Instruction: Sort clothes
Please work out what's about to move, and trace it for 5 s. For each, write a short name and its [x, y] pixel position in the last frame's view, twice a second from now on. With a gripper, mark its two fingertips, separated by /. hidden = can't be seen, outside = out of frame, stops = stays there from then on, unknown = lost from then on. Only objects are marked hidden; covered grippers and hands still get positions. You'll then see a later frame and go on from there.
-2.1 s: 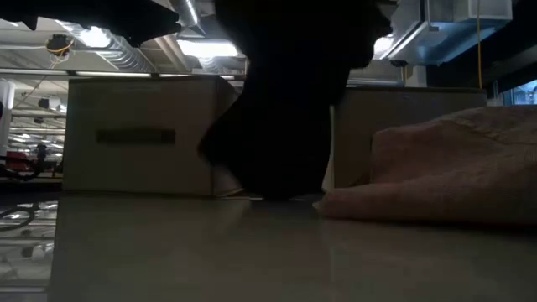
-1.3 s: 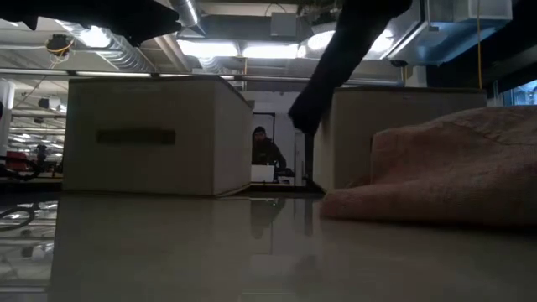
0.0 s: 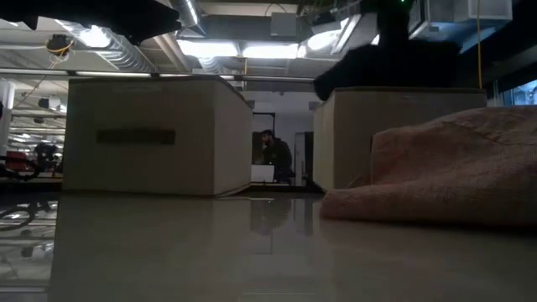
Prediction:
pink towel: [449, 171] [449, 171] [449, 171] [449, 171] [445, 178] [440, 185] [420, 179] [382, 162] [327, 97] [279, 47] [253, 50]
robot's right gripper: [378, 40]/[378, 39] [386, 100]/[386, 97] [377, 65]/[375, 59] [400, 28]/[378, 42] outside/[506, 114] [530, 193]/[482, 188] [495, 209]/[483, 205] [408, 181]/[407, 181] [316, 45]/[316, 44] outside outside

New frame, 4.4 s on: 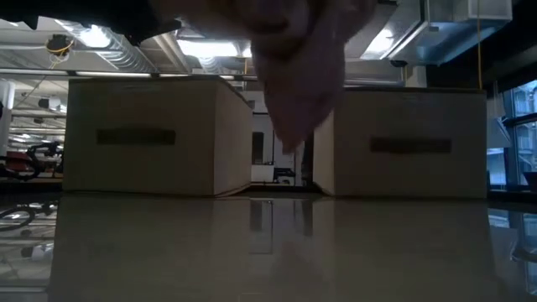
pink towel: [284, 46] [258, 49] [233, 52] [213, 56] [201, 60] [189, 65] [190, 72] [190, 76] stops
robot's left gripper: [180, 24]/[178, 15] [180, 21]/[178, 12] [180, 21]/[178, 12] [177, 27]/[177, 21] [145, 53]/[157, 52] [163, 38]/[170, 33] [129, 54]/[142, 54] [146, 36]/[151, 28] [155, 19]/[147, 8] [160, 22]/[158, 20] [157, 34]/[157, 34]
robot's right gripper: outside outside outside [217, 34]/[218, 33] [211, 86]/[211, 85] [203, 83]/[208, 79] [208, 36]/[216, 30] [265, 46]/[263, 43] [305, 7]/[295, 7] outside [442, 11]/[438, 11]

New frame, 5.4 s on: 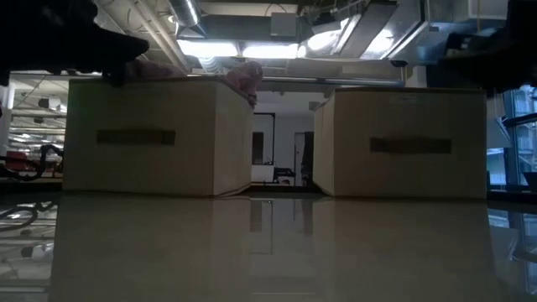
robot's left gripper: [149, 43]/[149, 43] [143, 59]/[142, 59] [131, 58]/[131, 58] [131, 66]/[131, 66] stops
robot's right gripper: [441, 41]/[440, 41] [442, 56]/[441, 55] [439, 60]/[438, 60] [443, 53]/[442, 52] [450, 48]/[448, 48] [446, 52]/[445, 51] stops

